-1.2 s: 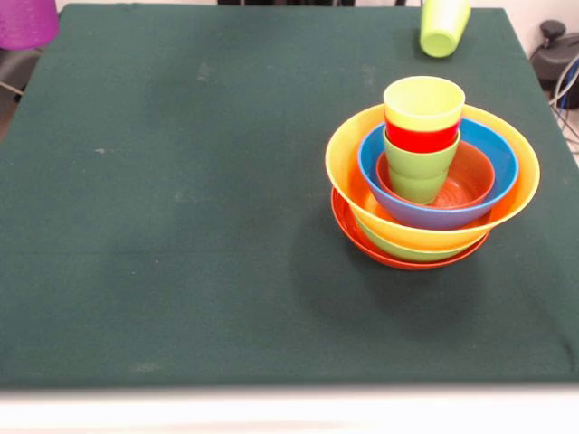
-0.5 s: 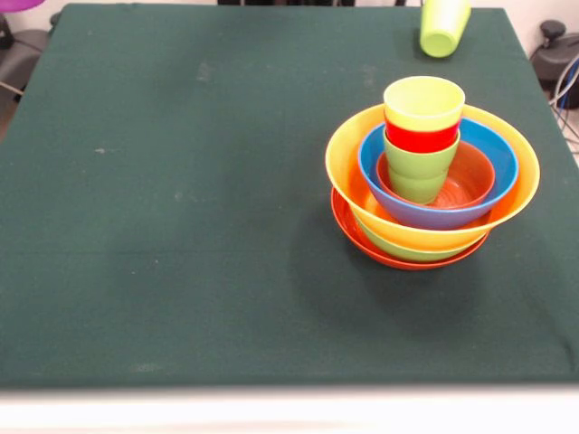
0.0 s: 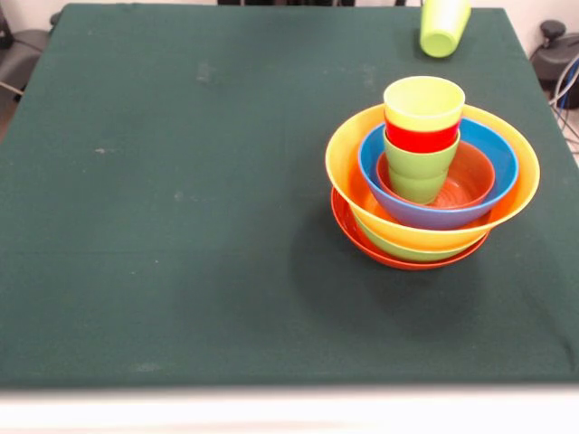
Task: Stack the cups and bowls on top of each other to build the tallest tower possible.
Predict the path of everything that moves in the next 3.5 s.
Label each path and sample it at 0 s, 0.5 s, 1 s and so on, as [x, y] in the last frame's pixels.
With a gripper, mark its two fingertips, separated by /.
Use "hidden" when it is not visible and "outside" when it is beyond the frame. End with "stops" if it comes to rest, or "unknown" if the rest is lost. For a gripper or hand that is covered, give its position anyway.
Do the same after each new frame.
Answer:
purple plastic cup: hidden [110, 0] [131, 12] [165, 23] [193, 30] [224, 43] [262, 42] [300, 28]
gripper: outside outside [168, 12]/[168, 12] [203, 19]/[203, 19] [230, 22]/[230, 22] [261, 42]/[261, 42] [299, 40]/[299, 40] [338, 20]/[338, 20]

